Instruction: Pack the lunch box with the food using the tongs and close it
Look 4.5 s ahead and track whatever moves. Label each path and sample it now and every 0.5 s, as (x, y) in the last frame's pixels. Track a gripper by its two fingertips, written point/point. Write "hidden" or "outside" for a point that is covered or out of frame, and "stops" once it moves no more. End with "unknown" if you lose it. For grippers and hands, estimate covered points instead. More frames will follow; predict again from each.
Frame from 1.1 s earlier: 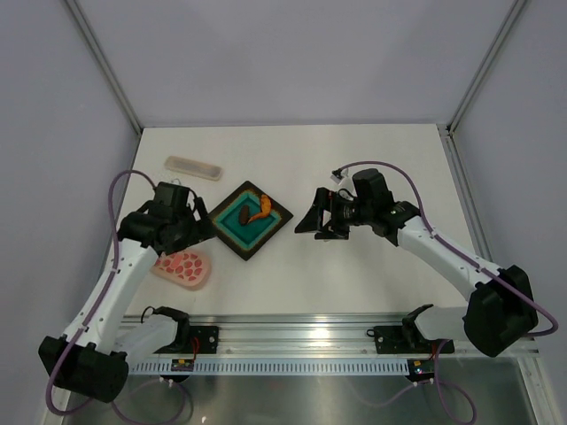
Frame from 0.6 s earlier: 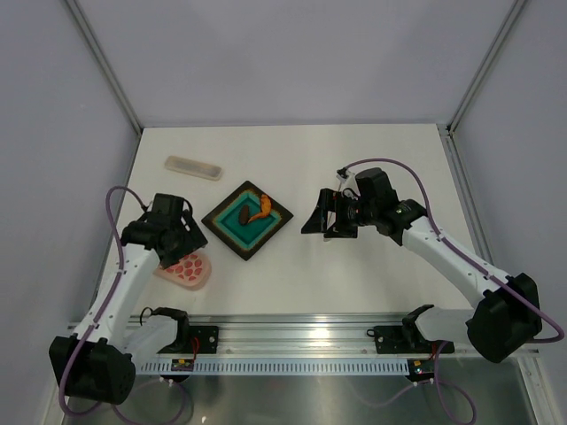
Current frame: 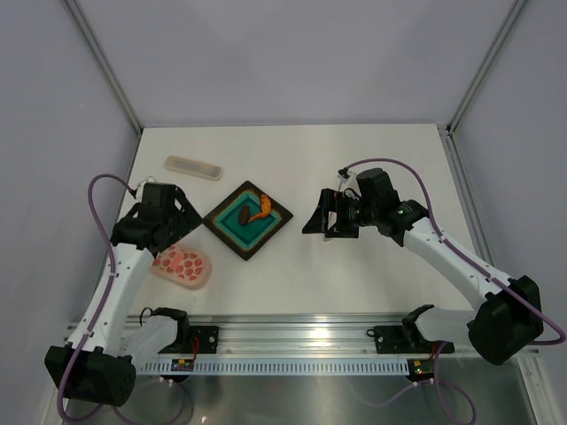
robot's left gripper: (173, 239)/(197, 222) (171, 261)/(192, 243) (159, 226)/(182, 205) (168, 247)/(191, 231) (162, 222)/(186, 202) (174, 250)/(196, 230) (185, 211)/(212, 196) (198, 257)/(223, 242) (187, 211)/(215, 202) (198, 214)/(225, 209)
robot's right gripper: (304, 230)/(325, 234) (305, 230)/(326, 234) (306, 227)/(329, 230) (307, 225)/(332, 231) (313, 220)/(339, 226) (315, 223)/(341, 229) (326, 214)/(355, 219) (328, 219)/(357, 223) (336, 216)/(367, 220) (343, 214)/(374, 220)

